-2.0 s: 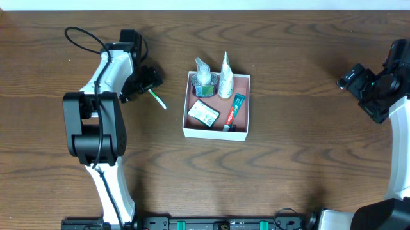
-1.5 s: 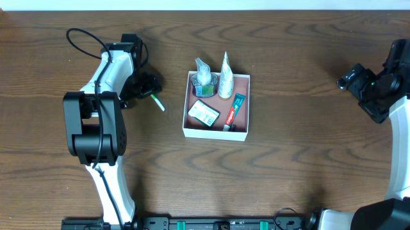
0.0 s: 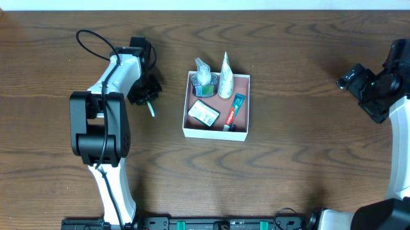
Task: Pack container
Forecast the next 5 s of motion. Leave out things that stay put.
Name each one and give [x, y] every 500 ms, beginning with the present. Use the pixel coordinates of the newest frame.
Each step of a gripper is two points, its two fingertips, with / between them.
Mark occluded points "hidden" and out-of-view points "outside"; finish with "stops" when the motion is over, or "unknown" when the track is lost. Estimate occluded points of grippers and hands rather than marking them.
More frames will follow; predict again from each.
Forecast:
green and white toothbrush: [145, 96] [146, 96] [145, 80] [191, 66] [234, 93] [245, 94] hidden hidden hidden hidden [238, 109]
robot's left gripper: [150, 95]/[155, 93] [153, 94]/[153, 94] [151, 78]/[152, 78] [193, 65]/[194, 65] [248, 95]/[249, 96] [254, 107]/[255, 107] [251, 106]/[251, 106] [249, 108]/[249, 108] [243, 107]/[254, 109] [241, 107]/[255, 110] [229, 95]/[257, 102]

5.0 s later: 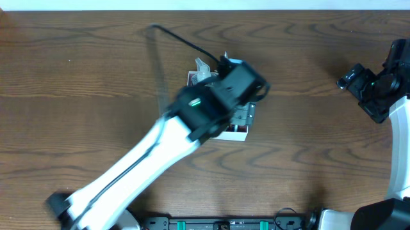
robot's left gripper: [229, 95]/[257, 102] [181, 108]/[220, 130] [91, 127]/[141, 138] [44, 107]/[102, 105] [93, 103]/[140, 111] [114, 116]/[154, 126] [125, 120]/[160, 130] stops
robot's right gripper: [342, 82]/[366, 107] [342, 82]/[366, 107] [342, 82]/[366, 107] [342, 82]/[366, 107] [342, 82]/[366, 107] [342, 82]/[366, 107] [342, 82]/[366, 107] [342, 82]/[366, 107] [342, 82]/[366, 107] [342, 82]/[366, 107] [333, 80]/[359, 103]

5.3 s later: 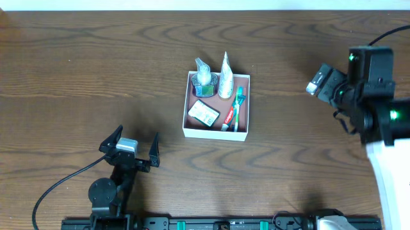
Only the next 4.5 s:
robot's right gripper: [316, 76]/[350, 94] [325, 67]/[360, 81] [324, 100]/[357, 107] [316, 118]/[346, 123] [307, 125]/[340, 128] [301, 128]/[336, 128] stops

